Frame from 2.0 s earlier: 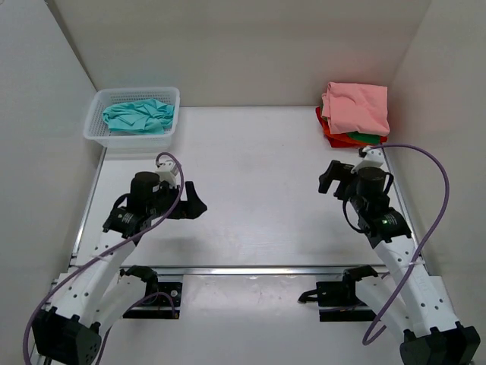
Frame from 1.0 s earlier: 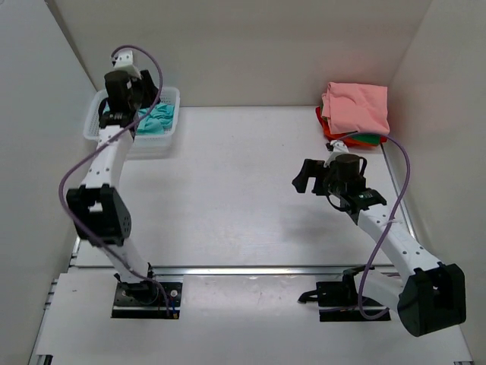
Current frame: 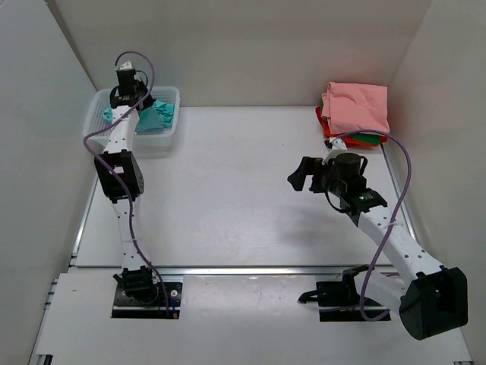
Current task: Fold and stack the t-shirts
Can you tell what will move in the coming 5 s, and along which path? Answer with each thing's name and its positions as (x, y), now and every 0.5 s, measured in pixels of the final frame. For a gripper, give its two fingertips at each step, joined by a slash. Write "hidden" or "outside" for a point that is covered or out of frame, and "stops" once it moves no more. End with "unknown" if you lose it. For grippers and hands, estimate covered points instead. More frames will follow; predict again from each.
teal t-shirt: (142, 115) (216, 137) (260, 214) (259, 215) (257, 214) (254, 212) (240, 210) (234, 210) (245, 209) stops
robot's left gripper: (152, 100)/(152, 100) (200, 40)/(200, 40) (196, 177)/(201, 175) (224, 227)/(234, 226) (239, 241)/(250, 239) (237, 222)/(237, 222) (200, 236)/(200, 236) (186, 217)/(186, 217) (179, 212)/(179, 212) (181, 218)/(181, 218) (181, 220)/(181, 220)
robot's right gripper: (289, 177)/(313, 178) (293, 194)/(300, 193) (301, 198)/(306, 198) (298, 206)/(303, 206) (298, 208)/(303, 209) (314, 206)/(324, 208) (289, 208)/(305, 209) (295, 219)/(297, 219) (320, 151)/(339, 153) (288, 224)/(299, 226) (270, 217)/(274, 220)

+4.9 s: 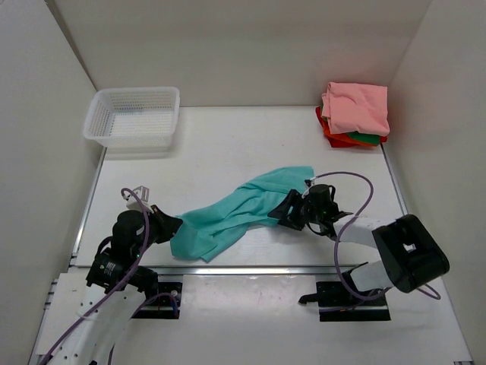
teal t-shirt: (243, 211) (239, 192) (244, 147) (245, 116) (254, 97) (250, 157) (246, 213) (242, 208) (246, 195) (250, 191) (251, 164)
robot's left gripper: (181, 220)/(181, 220) (175, 177)/(175, 177) (140, 112)/(140, 112) (181, 93)/(181, 93) (180, 92)/(180, 92) (190, 214)/(193, 212) (189, 212)/(195, 208) (202, 185)/(202, 185) (197, 153)/(198, 153) (210, 209)/(210, 209) (208, 159)/(208, 159)
robot's right gripper: (269, 214)/(278, 221) (298, 148)/(300, 149) (341, 124)/(344, 124) (314, 124)/(316, 124) (333, 95)/(335, 95) (304, 202)/(320, 203) (313, 206)/(334, 210) (317, 199)/(319, 200) (318, 179)/(329, 181) (318, 203)/(339, 208) (324, 200)/(326, 201)

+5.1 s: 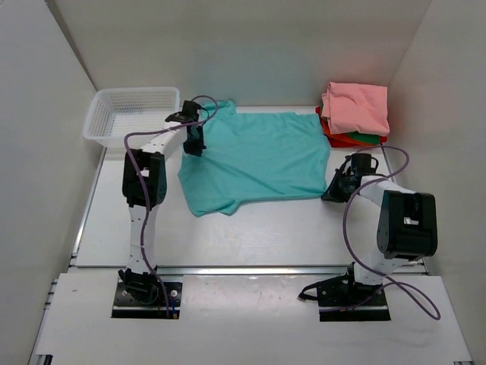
teal t-shirt: (251, 157) (251, 156) (249, 157) (249, 161) (250, 167) (250, 173) (250, 169) (250, 163) stops
robot's left gripper: (201, 155)/(201, 155) (199, 191)/(201, 191) (194, 219)/(198, 218) (189, 214)/(195, 213) (190, 198)/(190, 198) (182, 211)/(182, 211) (183, 203)/(183, 203) (186, 175)/(186, 175) (181, 172)/(185, 170) (191, 190)/(191, 190) (191, 191)/(191, 191)
robot's right gripper: (322, 196)/(324, 197) (318, 190)/(320, 191) (314, 199)/(316, 200) (314, 199)/(316, 200) (319, 198)/(321, 199) (320, 209)/(322, 209) (320, 211)/(323, 212) (322, 185)/(324, 185) (318, 177)/(332, 176) (325, 188)/(340, 188) (327, 190)/(331, 190)

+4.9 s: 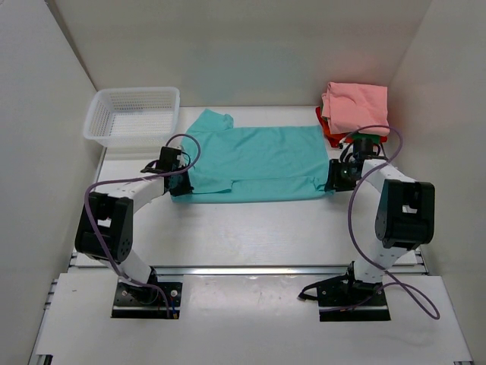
teal t-shirt: (251, 162) (251, 160) (251, 161) (251, 164) (248, 187) (246, 204) stops
robot's left gripper: (191, 192)/(191, 192) (190, 191)/(190, 191) (186, 187)/(186, 187) (195, 184)/(195, 184) (191, 228)/(191, 228) (177, 217)/(177, 217) (175, 213)/(175, 213) (174, 165)/(179, 164) (177, 161)/(186, 160) (180, 158)/(190, 159) (189, 160)/(189, 160)
robot's right gripper: (326, 189)/(333, 190) (330, 184)/(332, 185) (329, 187)/(339, 189) (294, 196)/(302, 198) (293, 227)/(300, 228) (314, 222)/(323, 225) (324, 201)/(334, 204) (318, 167)/(327, 170) (312, 163)/(321, 165) (313, 159)/(323, 161) (315, 158)/(325, 161)

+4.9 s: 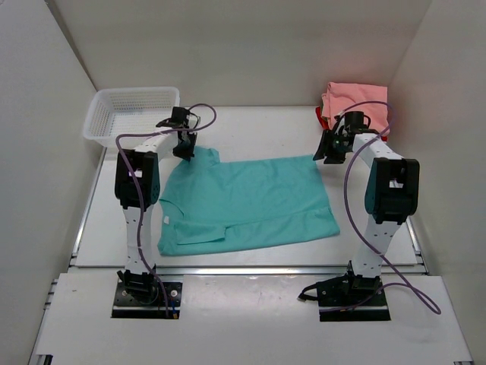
teal t-shirt: (245, 203) (245, 203) (245, 203) (245, 203) (245, 203) (243, 212) (241, 222) (241, 223) (244, 217) (250, 200) (245, 188)
robot's left gripper: (189, 160)/(189, 160) (190, 163)/(190, 163) (191, 163)/(191, 163) (191, 163)/(191, 163) (185, 161)/(185, 161) (179, 187)/(179, 187) (177, 210)/(177, 210) (178, 206)/(182, 206) (195, 224)/(195, 224) (234, 163)/(234, 163) (240, 145)/(240, 145)
robot's right gripper: (315, 159)/(324, 162) (315, 147)/(326, 150) (308, 156)/(309, 156) (306, 157)/(310, 158) (312, 156)/(314, 156) (314, 171)/(316, 171) (315, 193)/(317, 194) (316, 191)/(327, 192) (297, 197)/(306, 197) (281, 230)/(290, 231) (243, 232)/(252, 233)

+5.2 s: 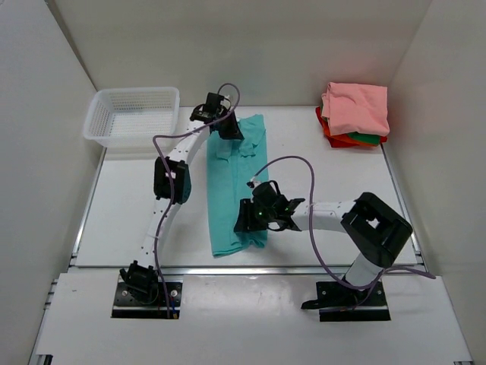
robot's left gripper: (242, 138)/(242, 138) (226, 180)/(227, 180) (205, 243)/(209, 243) (211, 242)/(214, 242) (214, 247)/(214, 247) (214, 247)/(214, 247) (213, 246)/(213, 246) (212, 246)/(212, 246) (211, 246)/(211, 246) (216, 246)/(216, 246) (213, 207)/(213, 207)
robot's right gripper: (235, 229)/(244, 228) (268, 226)/(281, 225) (264, 241)/(278, 241) (266, 240)/(278, 239) (255, 236)/(267, 234) (262, 240)/(264, 239) (263, 240)/(270, 238) (259, 244)/(267, 242) (272, 245)/(274, 245) (270, 249)/(272, 249) (266, 212)/(267, 211)

